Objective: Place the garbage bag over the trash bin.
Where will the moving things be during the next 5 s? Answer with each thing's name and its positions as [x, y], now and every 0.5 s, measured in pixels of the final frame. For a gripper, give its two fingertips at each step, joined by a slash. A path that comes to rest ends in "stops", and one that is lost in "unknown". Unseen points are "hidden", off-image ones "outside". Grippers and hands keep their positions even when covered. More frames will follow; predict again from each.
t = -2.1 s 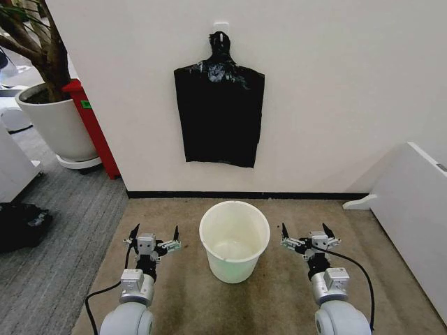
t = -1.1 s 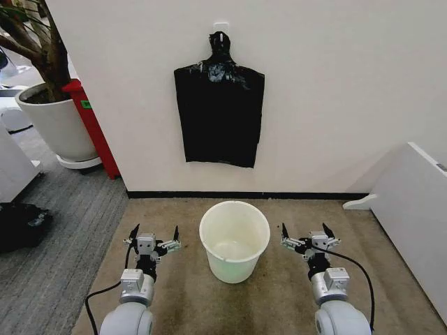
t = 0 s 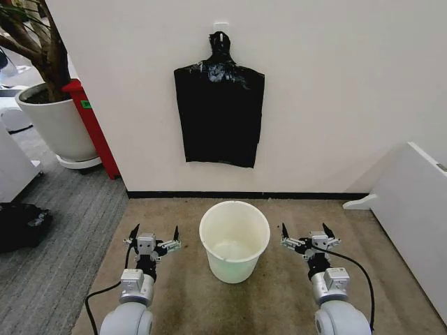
robot's left gripper: [143, 223]/[172, 224] [143, 223]/[172, 224] [141, 223]/[170, 223] [109, 218]/[145, 216] [97, 219]/[135, 216] [97, 236]/[134, 232] [84, 241]/[122, 237] [77, 238]/[117, 234] stops
robot's right gripper: [316, 220]/[287, 221] [316, 220]/[287, 221] [317, 219]/[288, 220] [332, 213]/[302, 211] [327, 210]/[297, 207] [294, 182]/[274, 172] [242, 137]/[233, 118] [213, 112]/[205, 88] [224, 93]/[217, 69] [226, 85]/[218, 61] [227, 86]/[219, 61]

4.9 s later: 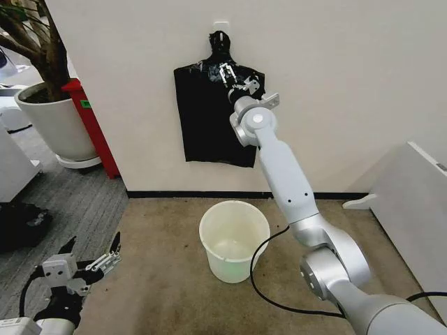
robot's left gripper: [75, 238]/[115, 233] [75, 237]/[115, 232] [79, 235]/[118, 231] [80, 236]/[120, 231] [83, 237]/[123, 232] [83, 236]/[123, 232] [85, 234]/[125, 230] [86, 234]/[126, 230] [87, 234]/[126, 230] stops
robot's right gripper: [229, 86]/[221, 61] [227, 84]/[218, 60] [223, 82]/[216, 62] [219, 73]/[217, 65] [218, 70]/[218, 70] [206, 92]/[206, 92] [202, 132]/[202, 132] [214, 159]/[214, 159] [219, 163]/[218, 163] [221, 152]/[221, 151] [227, 183]/[227, 183]

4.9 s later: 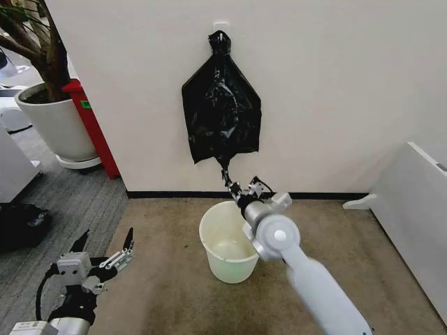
robot's left gripper: [88, 232]/[128, 229] [90, 230]/[130, 228] [92, 222]/[131, 221] [105, 181]/[142, 183] [103, 143]/[137, 148] [111, 134]/[144, 139] [130, 115]/[161, 121] [151, 98]/[182, 108] [155, 93]/[185, 104] [171, 83]/[201, 95] [194, 100]/[221, 115]
robot's right gripper: [226, 178]/[226, 178] [227, 164]/[226, 164] [221, 156]/[221, 156] [217, 160]/[217, 160] [218, 161]/[218, 161] [219, 160]/[219, 160] stops

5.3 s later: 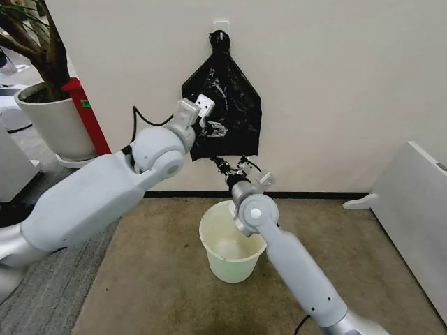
robot's left gripper: [199, 105]/[225, 120] [195, 108]/[219, 121] [194, 107]/[204, 111] [186, 96]/[186, 96] [184, 91]/[185, 91] [182, 83]/[183, 83] [181, 86]/[181, 86] stops
robot's right gripper: [220, 159]/[220, 159] [222, 159]/[222, 159] [225, 159]/[225, 159] [226, 158]/[225, 158] [234, 161]/[229, 158] [247, 171]/[230, 165] [262, 124]/[237, 119] [245, 99]/[216, 104] [229, 89]/[200, 92] [235, 91]/[208, 95] [250, 99]/[231, 102]

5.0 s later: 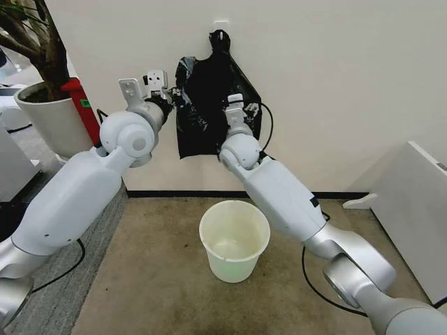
robot's left gripper: [179, 87]/[180, 87] [178, 88]/[179, 88] [175, 93]/[175, 93] [172, 95]/[173, 95] [178, 94]/[178, 94] [173, 94]/[173, 94] [169, 96]/[169, 96] [168, 94]/[168, 94] [171, 94]/[171, 94] stops
robot's right gripper: [250, 99]/[231, 102] [261, 99]/[240, 102] [274, 94]/[247, 96] [282, 101]/[253, 103] [242, 97]/[211, 101] [228, 99]/[201, 110] [222, 102]/[203, 110] [225, 114]/[205, 120] [223, 113]/[205, 118] [227, 116]/[210, 122] [230, 125]/[219, 129]

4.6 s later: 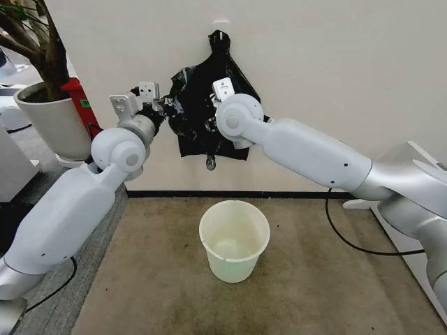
black garbage bag: [213, 110] [214, 110] [215, 110] [217, 110] [217, 111] [220, 116] [226, 125] [232, 135] [235, 151] [231, 179] [227, 191]
robot's left gripper: [172, 94]/[172, 94] [172, 96]/[172, 96] [175, 97]/[175, 97] [170, 99]/[170, 99] [168, 94]/[168, 94] [168, 117]/[168, 117] [170, 134]/[170, 134] [169, 106]/[169, 106] [189, 125]/[189, 125] [187, 155]/[187, 155] [175, 157]/[176, 157]
robot's right gripper: [227, 119]/[212, 124] [230, 126]/[222, 129] [232, 122]/[231, 122] [231, 91]/[231, 91] [239, 89]/[239, 89] [252, 118]/[252, 118] [259, 136]/[259, 136] [284, 111]/[284, 111] [272, 135]/[272, 135] [270, 149]/[270, 149] [254, 150]/[254, 150]

